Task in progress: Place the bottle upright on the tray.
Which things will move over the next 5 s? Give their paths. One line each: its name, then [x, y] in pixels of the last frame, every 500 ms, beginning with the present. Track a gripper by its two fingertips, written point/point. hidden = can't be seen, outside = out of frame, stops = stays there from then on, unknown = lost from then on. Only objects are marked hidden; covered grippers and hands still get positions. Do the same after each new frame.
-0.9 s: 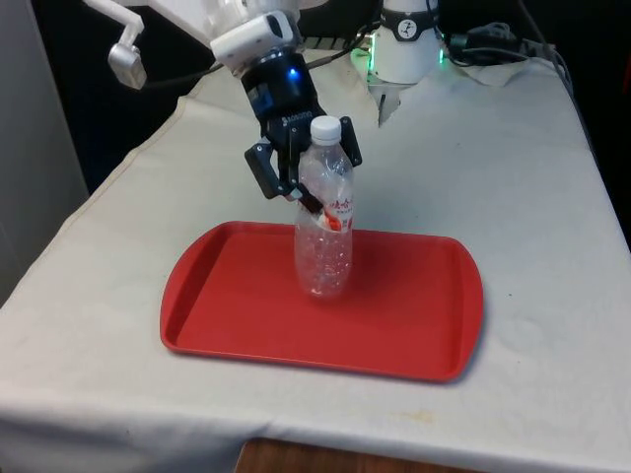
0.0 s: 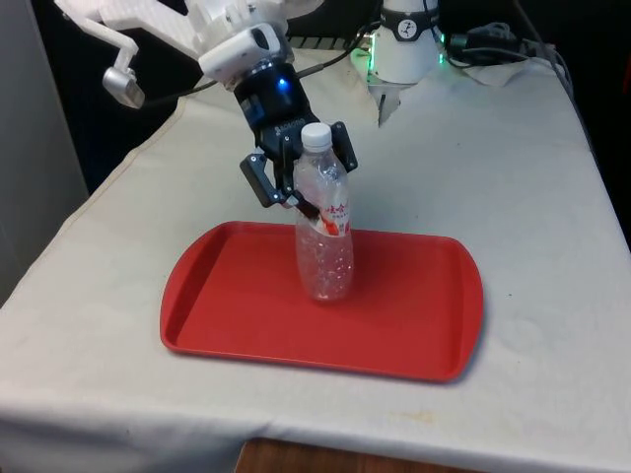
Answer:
black two-finger gripper: [314, 215]/[338, 201] [318, 218]/[343, 205] [317, 219]/[342, 206] [314, 220]/[341, 206] [308, 222]/[344, 203] [290, 227]/[353, 197] [290, 226]/[353, 196] [287, 218]/[350, 189] [285, 212]/[346, 181] [281, 207]/[343, 176] [275, 200]/[335, 169]

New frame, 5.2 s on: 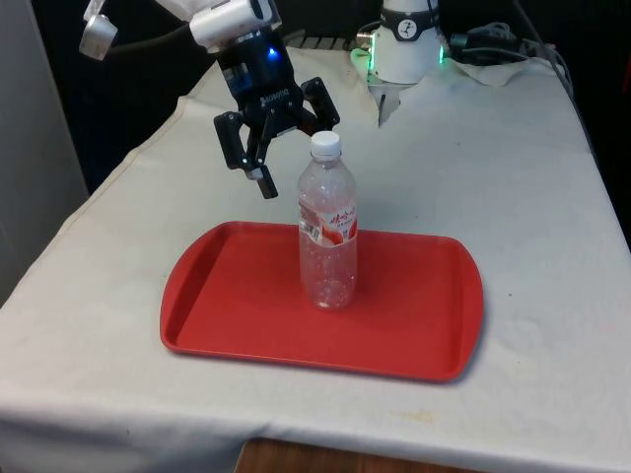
black two-finger gripper: [270, 196]/[331, 166] [256, 183]/[317, 154] [239, 166]/[299, 136] [230, 138]/[291, 108] [223, 115]/[285, 83] [220, 103]/[280, 71] [217, 96]/[276, 63] [214, 90]/[272, 59] [211, 84]/[269, 53] [215, 72]/[273, 42] [224, 50]/[279, 21]

